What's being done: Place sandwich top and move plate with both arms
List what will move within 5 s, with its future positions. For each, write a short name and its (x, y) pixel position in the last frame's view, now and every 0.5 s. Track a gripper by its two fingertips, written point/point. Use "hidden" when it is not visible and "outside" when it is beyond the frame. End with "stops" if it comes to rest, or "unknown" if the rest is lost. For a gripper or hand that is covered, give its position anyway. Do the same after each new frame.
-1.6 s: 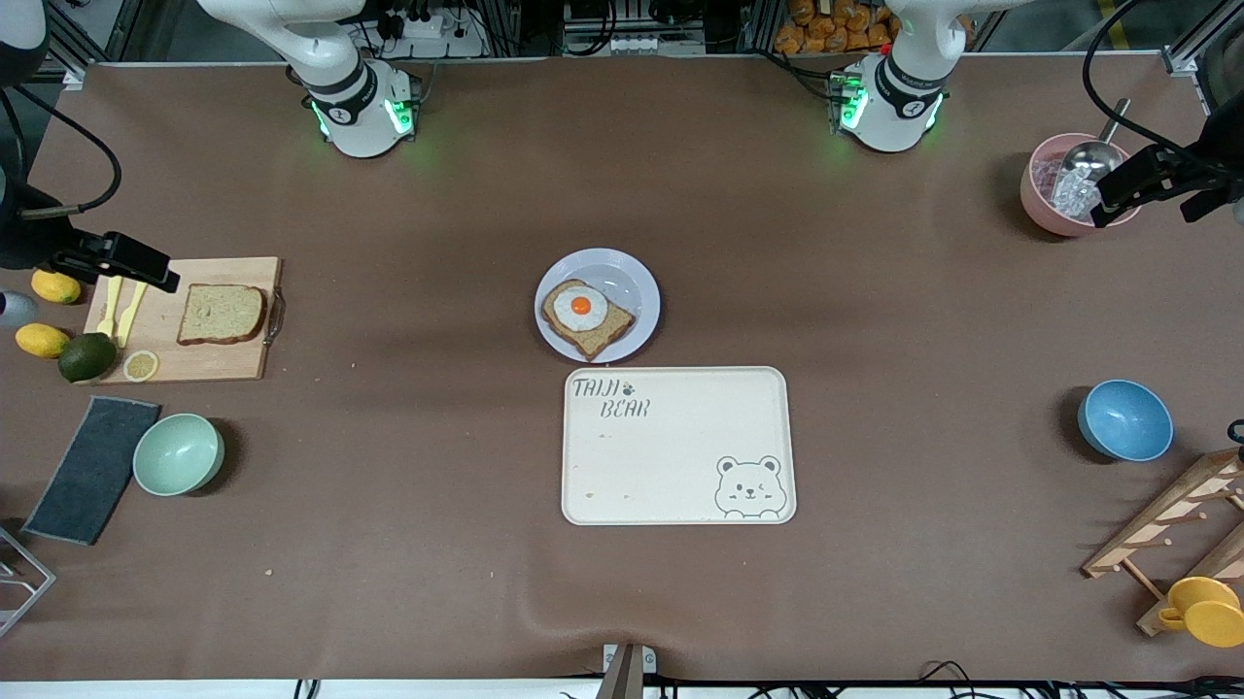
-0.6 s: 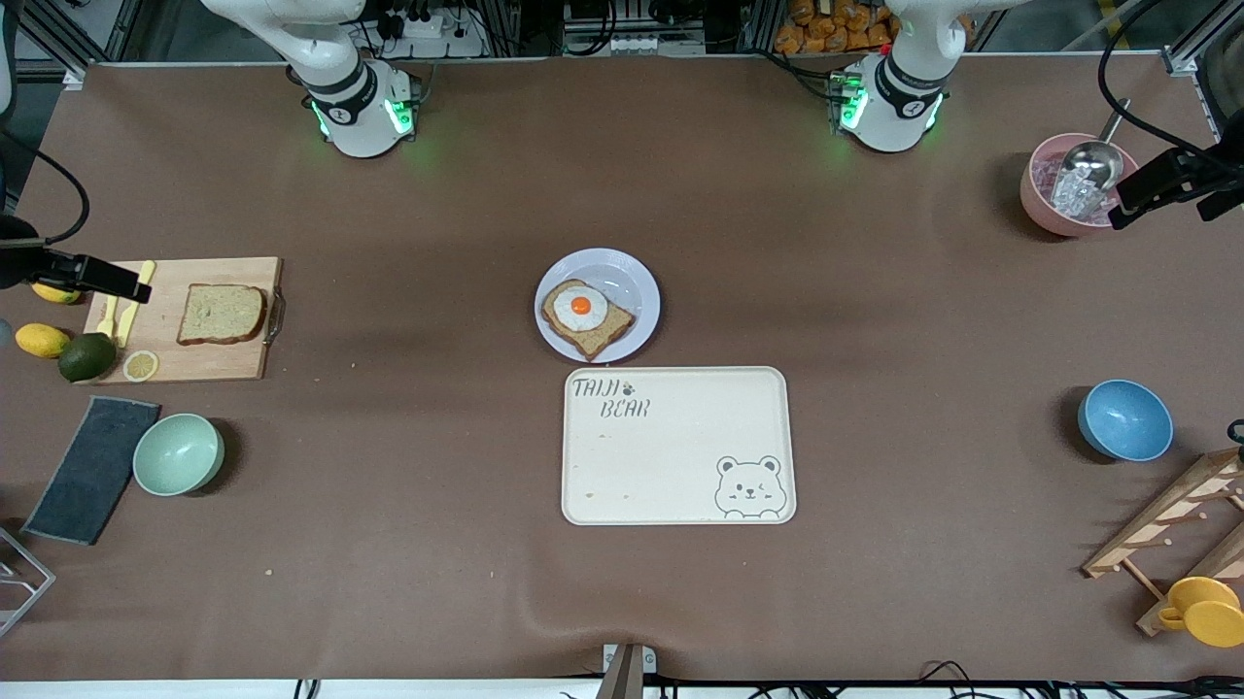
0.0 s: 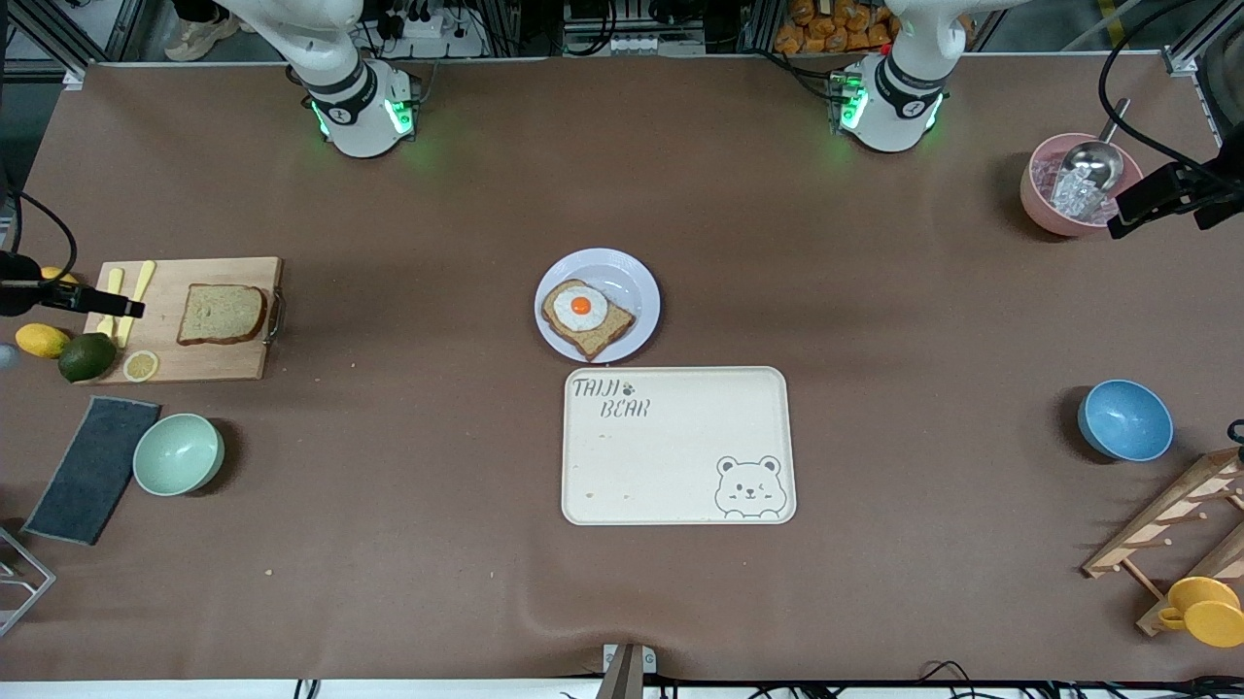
plain bread slice: (222, 313) (222, 313) (222, 313) (222, 313) (222, 313) (224, 312) (230, 311) (235, 316) (313, 320) (416, 312) (487, 302)
robot's left gripper: (1114, 232)/(1194, 223) (1110, 235)/(1189, 226) (1104, 240)/(1182, 232) (1099, 242)/(1176, 234) (1083, 252)/(1158, 245) (1044, 284)/(1111, 281) (1015, 302)/(1081, 302) (981, 305)/(1040, 308) (935, 312)/(988, 315) (875, 297)/(919, 302) (831, 288)/(860, 294)
robot's right gripper: (87, 300)/(139, 310) (108, 318)/(154, 322) (125, 326)/(163, 327) (149, 326)/(180, 325) (169, 323)/(190, 320) (183, 321)/(195, 320) (192, 317)/(197, 317) (195, 325)/(198, 324) (271, 329)/(274, 328) (382, 326)/(385, 325) (443, 318)/(446, 316)

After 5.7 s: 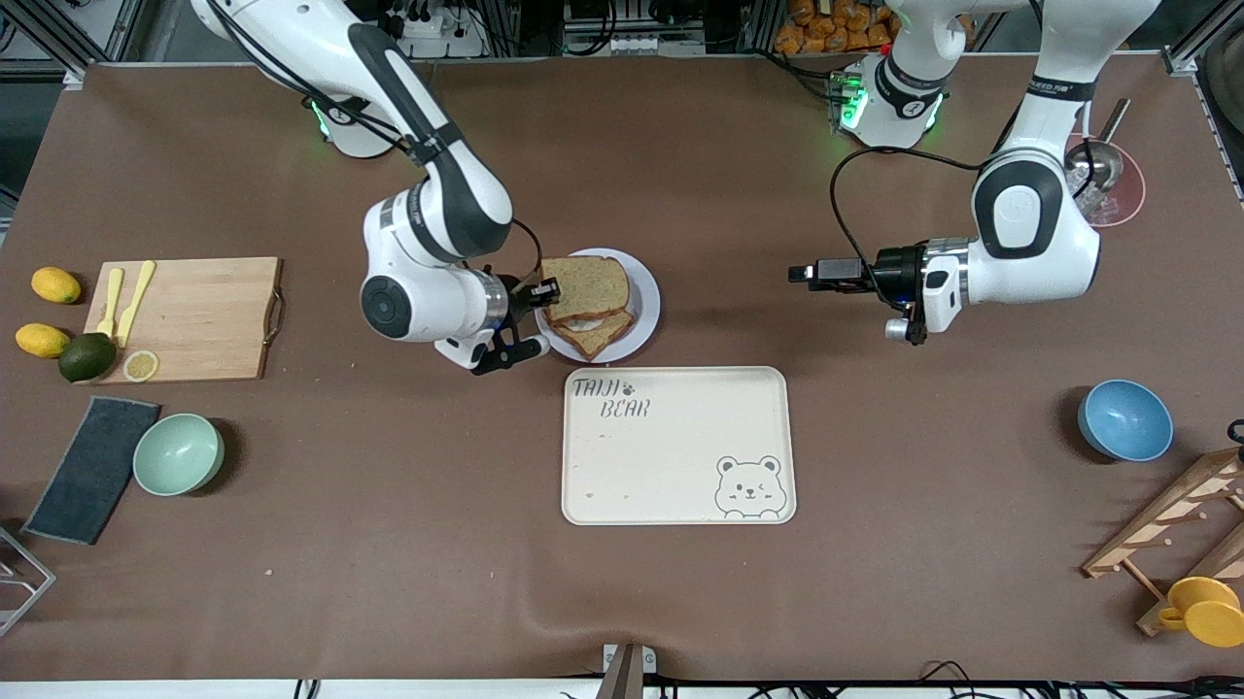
robot's left gripper: (790, 276)/(808, 284) (779, 274)/(789, 283) (756, 281)/(760, 291) (730, 279)/(732, 293) (694, 282)/(698, 295) (677, 299)/(683, 310) (662, 302)/(670, 312) (641, 300)/(649, 308) stops
robot's right gripper: (551, 298)/(555, 297) (558, 310)/(562, 309) (528, 309)/(561, 302) (406, 331)/(456, 331) (284, 356)/(339, 358) (180, 378)/(235, 363) (89, 385)/(152, 359) (101, 305)/(170, 297) (56, 236)/(137, 234) (42, 233)/(126, 229) (57, 246)/(140, 241)

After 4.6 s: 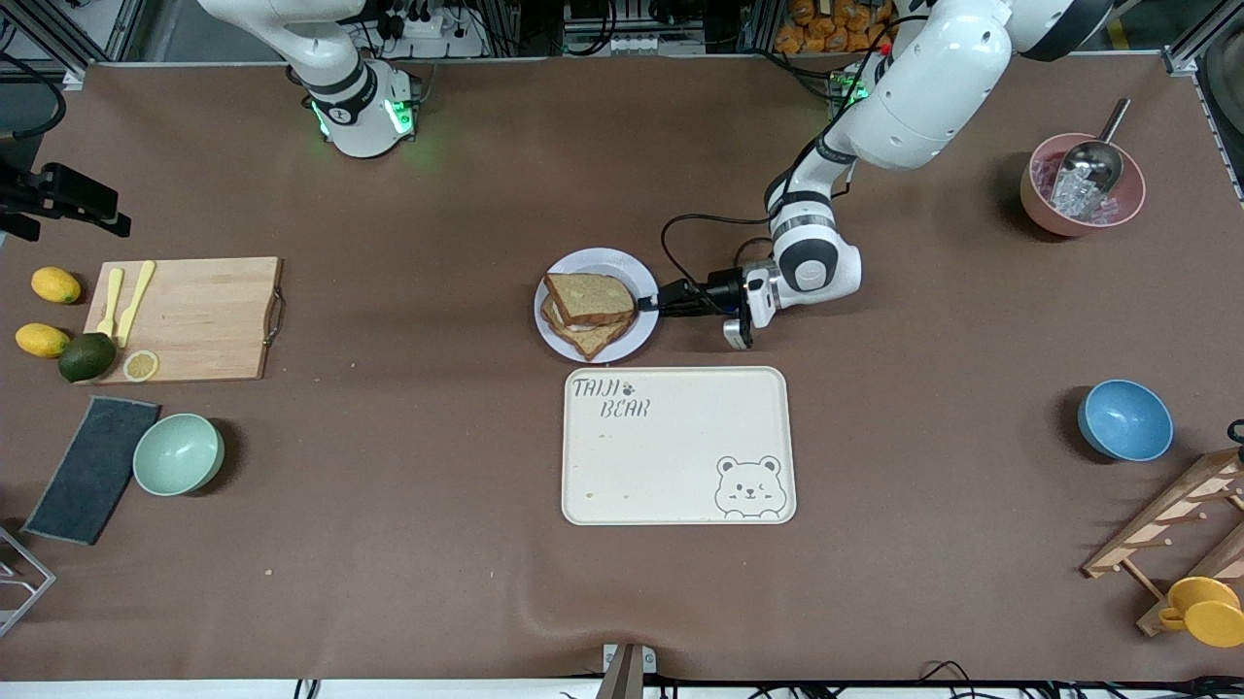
plain bread slice: (589, 299) (588, 299) (587, 299) (584, 303) (568, 298) (597, 328) (663, 369) (715, 391) (713, 409) (711, 427) (711, 429)
round white plate: (597, 305) (596, 305) (595, 305) (592, 307) (574, 303) (601, 333) (668, 375) (719, 396) (717, 414) (715, 431) (713, 433)
bread slice with egg topping: (587, 320) (586, 320) (585, 321) (582, 322) (566, 319) (593, 350) (659, 393) (709, 416) (707, 432) (706, 449) (706, 450)
fried egg: hidden hidden hidden hidden hidden hidden (650, 381) (701, 404) (700, 422) (698, 439) (698, 441)
robot's left gripper: (639, 305)/(643, 309) (640, 307)/(643, 309) (641, 308)/(642, 309) (639, 309)/(640, 310) (623, 304)/(623, 305) (647, 333)/(647, 334) (728, 372)/(728, 373) (779, 391)/(779, 391) (780, 418)/(779, 419) (765, 424)/(765, 425) (764, 425)/(765, 426)
robot's right gripper: (42, 232)/(125, 228) (61, 248)/(143, 242) (63, 254)/(145, 248) stops

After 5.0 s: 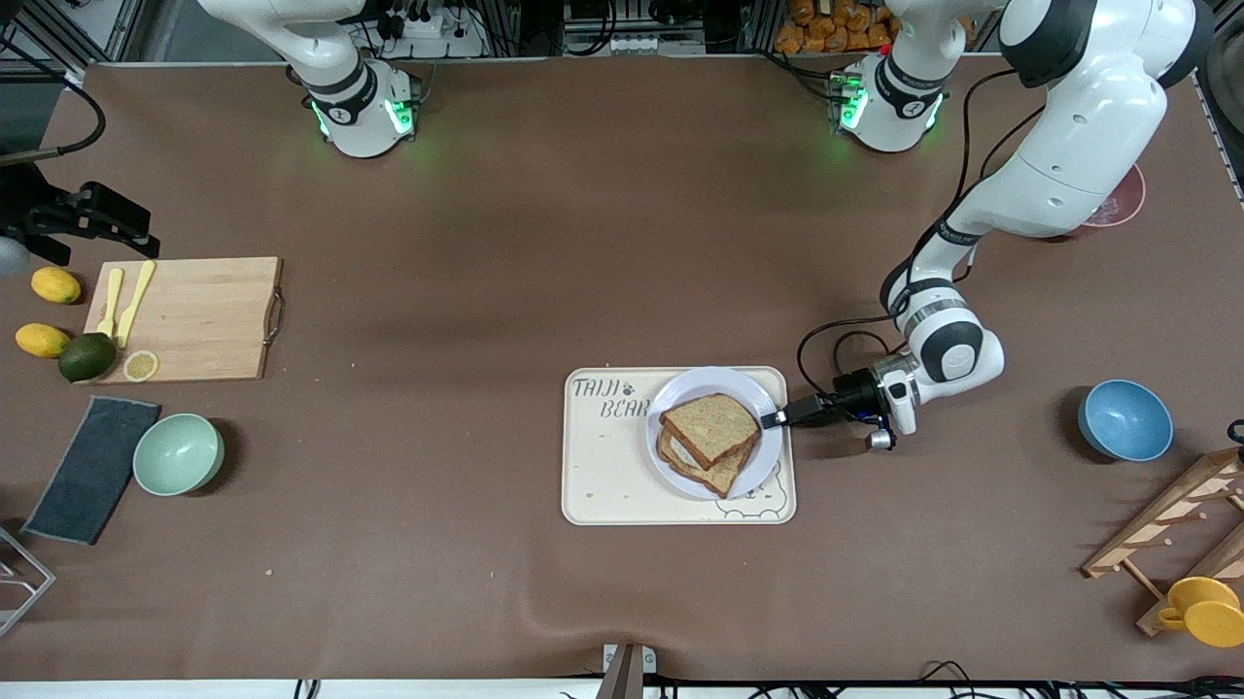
robot's left gripper: (764, 425)/(765, 426) (784, 423)/(787, 425) (812, 424)/(819, 425) (883, 416)/(904, 415) (956, 365)/(1003, 367) (1044, 281)/(1130, 282) (1096, 231)/(1194, 229) (1090, 247)/(1185, 244) (1078, 254)/(1167, 249) (1043, 242)/(1125, 232) (1069, 231)/(1148, 219)

